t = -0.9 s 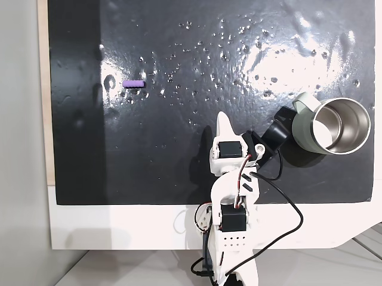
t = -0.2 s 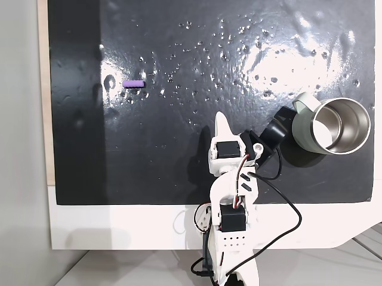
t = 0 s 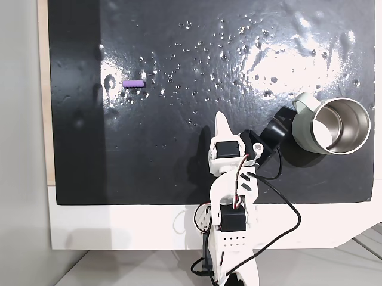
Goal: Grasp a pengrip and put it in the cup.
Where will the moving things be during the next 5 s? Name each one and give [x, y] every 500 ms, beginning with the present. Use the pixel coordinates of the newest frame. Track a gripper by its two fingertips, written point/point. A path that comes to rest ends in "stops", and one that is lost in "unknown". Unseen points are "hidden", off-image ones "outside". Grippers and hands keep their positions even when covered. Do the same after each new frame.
gripper: [225, 115]/[225, 115] [213, 111]/[213, 111] [183, 103]/[183, 102] [169, 87]/[170, 62] [138, 75]/[137, 51] [137, 80]/[137, 58] [136, 96]/[135, 76] [133, 92]/[133, 85] [136, 89]/[136, 88] [120, 66]/[120, 65] [139, 52]/[138, 51]

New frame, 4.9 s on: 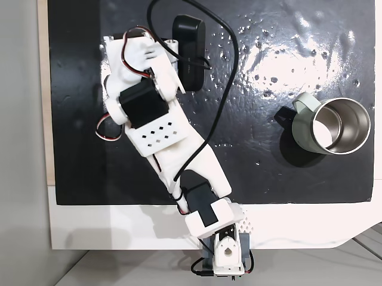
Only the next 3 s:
purple pengrip: hidden hidden [344, 111] [350, 120] [337, 125] [314, 125] [313, 130]
gripper: [131, 51]/[130, 50] [209, 55]/[209, 54] [327, 93]/[328, 92] [356, 124]/[357, 123] [352, 128]/[356, 120] [348, 130]/[367, 80] [349, 131]/[368, 81]

